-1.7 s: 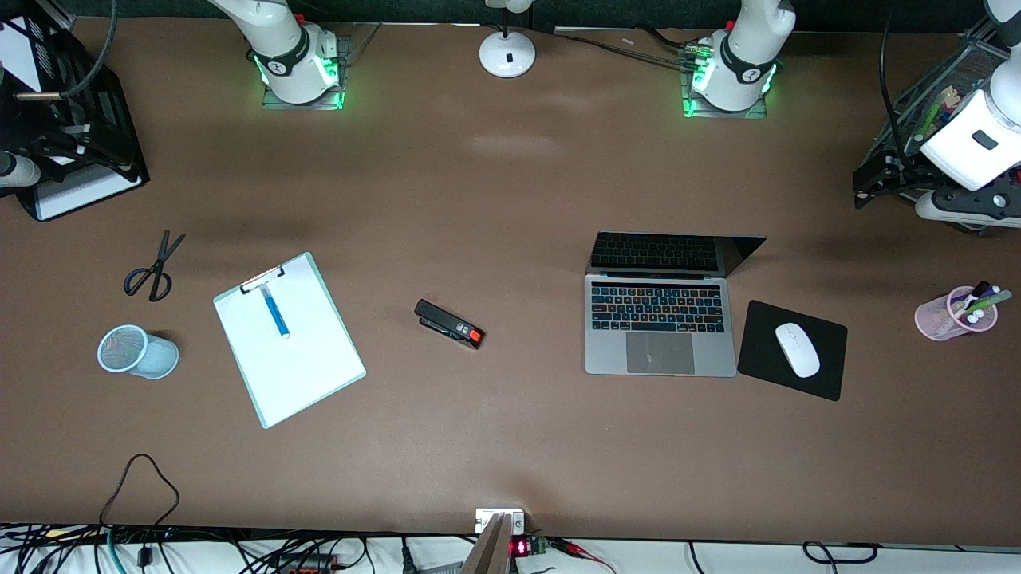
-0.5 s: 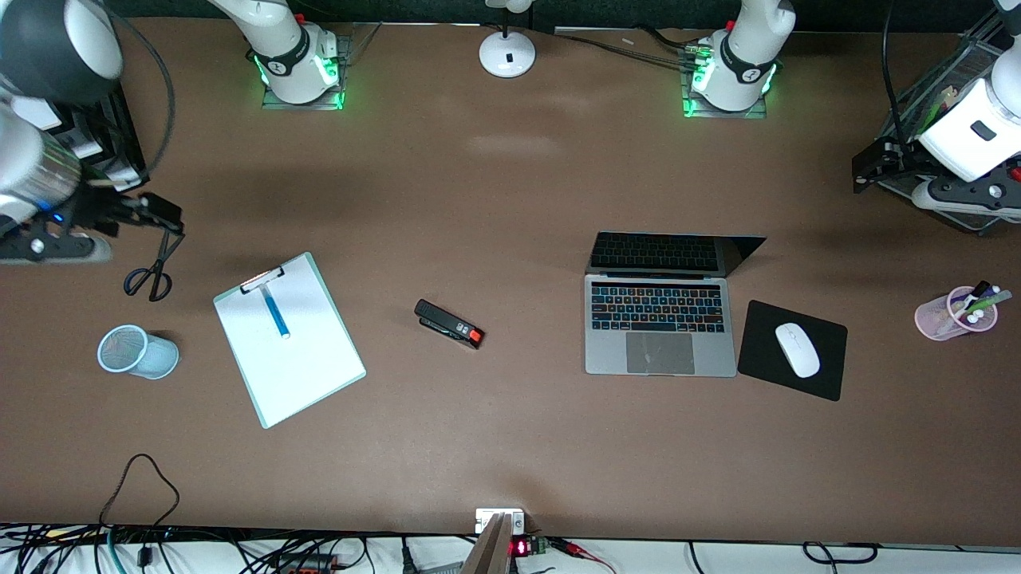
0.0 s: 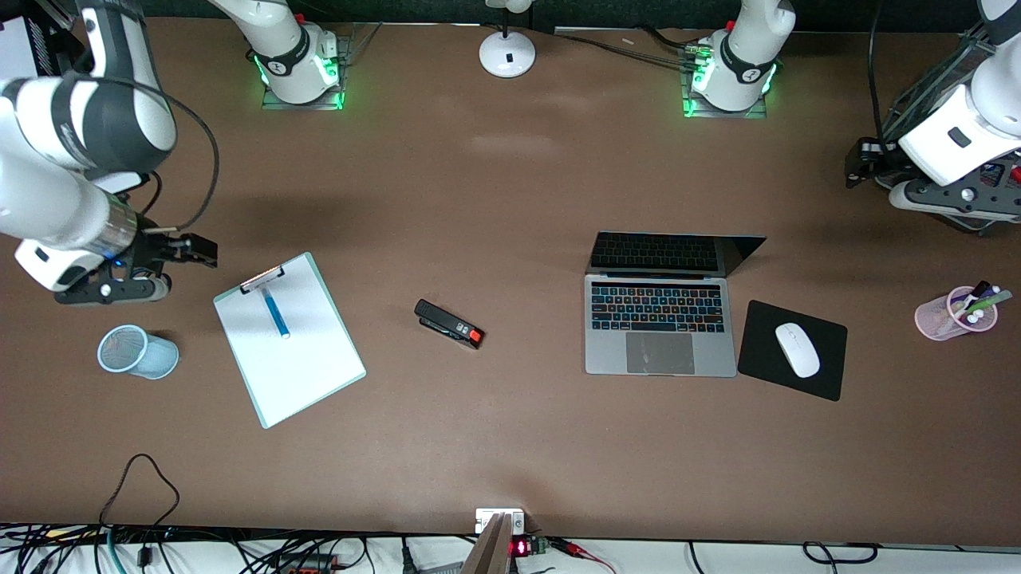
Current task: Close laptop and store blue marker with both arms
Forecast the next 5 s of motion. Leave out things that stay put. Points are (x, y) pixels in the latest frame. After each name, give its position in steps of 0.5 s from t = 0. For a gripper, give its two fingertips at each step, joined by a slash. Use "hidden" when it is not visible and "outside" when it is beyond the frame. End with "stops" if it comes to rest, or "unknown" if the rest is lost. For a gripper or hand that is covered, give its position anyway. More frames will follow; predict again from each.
robot's left gripper: (847, 183)/(891, 188) (853, 182)/(854, 182) (821, 177)/(822, 177) (712, 194)/(712, 194) (684, 212)/(684, 212) (680, 224)/(681, 224) (681, 238)/(681, 238) (678, 255)/(678, 255) (677, 279)/(677, 279) (680, 300)/(680, 300) (682, 321)/(682, 321)
robot's right gripper: (157, 269)/(210, 265) (189, 303)/(237, 292) (224, 315)/(267, 301) (242, 333)/(279, 314) (263, 339)/(288, 323) (269, 339)/(291, 324) (271, 338)/(290, 326) (274, 339)/(289, 330) (277, 339)/(286, 332) (277, 342)/(284, 338) (266, 351)/(273, 346)

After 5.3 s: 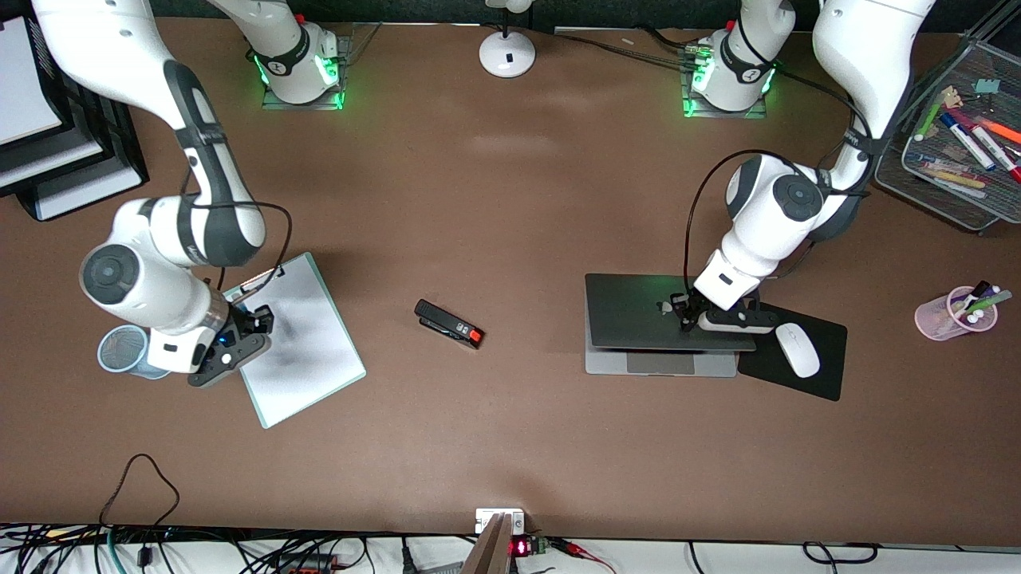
blue marker: hidden (169, 328) (142, 331) (105, 327) (86, 328) (88, 332) (98, 334) (107, 336) (116, 342) (134, 345) (137, 346)
robot's left gripper: (682, 329)/(683, 330) (679, 348)/(680, 348) (675, 357)/(676, 357) (674, 365)/(674, 365) (676, 368)/(679, 368) (676, 361)/(702, 361) (676, 349)/(720, 350) (696, 314)/(744, 316) (728, 267)/(782, 270) (762, 229)/(823, 235) (812, 202)/(881, 212)
robot's right gripper: (254, 349)/(262, 344) (215, 341)/(223, 335) (160, 338)/(169, 330) (118, 338)/(125, 329) (101, 336)/(108, 326) (110, 346)/(116, 336) (120, 346)/(126, 337) (128, 345)/(134, 336) (131, 345)/(138, 334) (117, 356)/(139, 319) (116, 369)/(142, 322)

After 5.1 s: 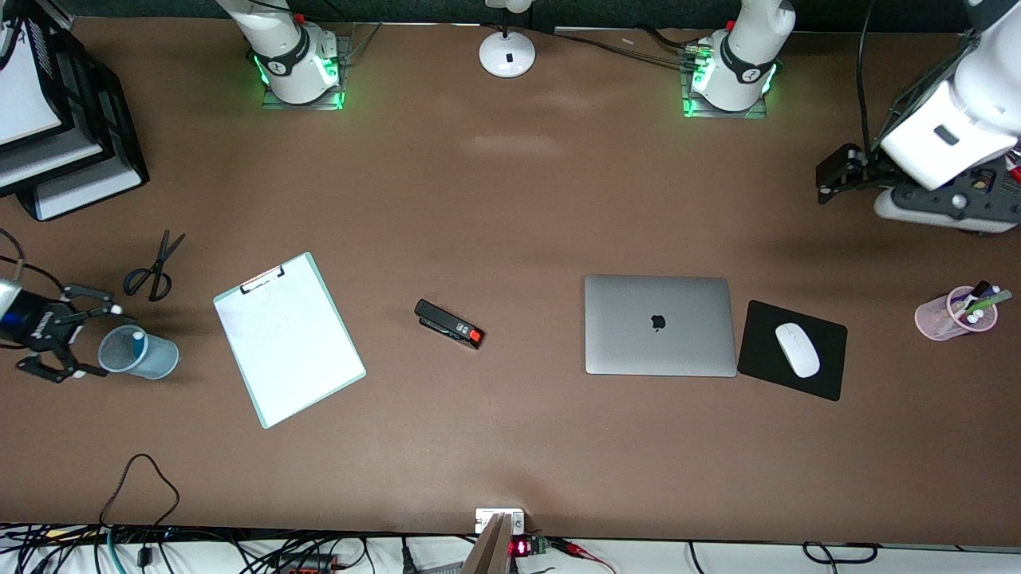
robot's left gripper: (819, 200)/(889, 209) (808, 184)/(874, 192) (827, 190)/(894, 195) (847, 195)/(913, 198) (847, 196)/(912, 199) (843, 200)/(908, 202) stops
robot's right gripper: (111, 373)/(138, 325) (98, 379)/(130, 330) (116, 355)/(156, 314) (110, 294)/(161, 269) (122, 231)/(181, 225) (109, 201)/(169, 201) (102, 185)/(161, 186) (84, 185)/(144, 187) (62, 183)/(122, 187) stops

